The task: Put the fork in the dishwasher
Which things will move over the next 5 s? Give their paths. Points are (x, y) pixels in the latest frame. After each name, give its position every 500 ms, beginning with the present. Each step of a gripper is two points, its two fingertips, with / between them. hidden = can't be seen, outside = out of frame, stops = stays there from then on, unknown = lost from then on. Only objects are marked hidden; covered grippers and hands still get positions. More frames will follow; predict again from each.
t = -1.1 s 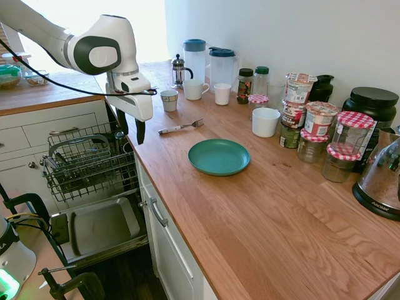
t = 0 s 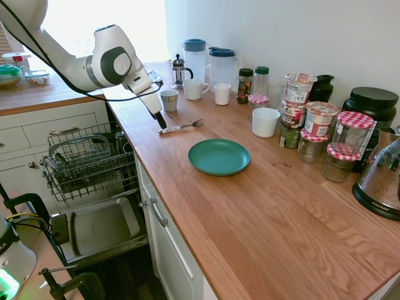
white-handled metal fork: (181, 127) (181, 127) (181, 127) (181, 127) (180, 125) (168, 122) (132, 115) (88, 113) (70, 126) (69, 135) (71, 139)
gripper: (165, 127)/(158, 118) (171, 131)/(165, 123) (172, 133)/(166, 125) (171, 131)/(166, 125) (169, 129)/(167, 126) (164, 128)/(163, 127) (131, 108)/(131, 107) (80, 102)/(80, 102) (62, 123)/(61, 123) (64, 125)/(63, 125) (71, 128)/(71, 128)

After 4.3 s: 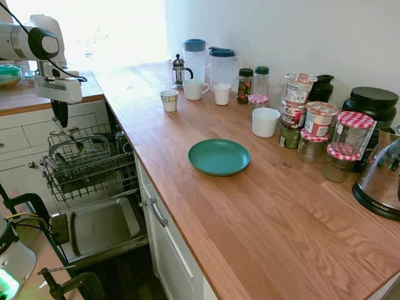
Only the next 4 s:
white-handled metal fork: (68, 134) (70, 138) (73, 141) (75, 144) (77, 144) (79, 145) (79, 150) (78, 156) (78, 156)
gripper: (65, 125)/(63, 125) (68, 128)/(67, 128) (71, 132)/(70, 132) (71, 138)/(70, 138) (74, 135)/(74, 135) (75, 136)/(74, 136) (76, 139)/(75, 139) (78, 135)/(74, 135) (66, 116)/(60, 117)

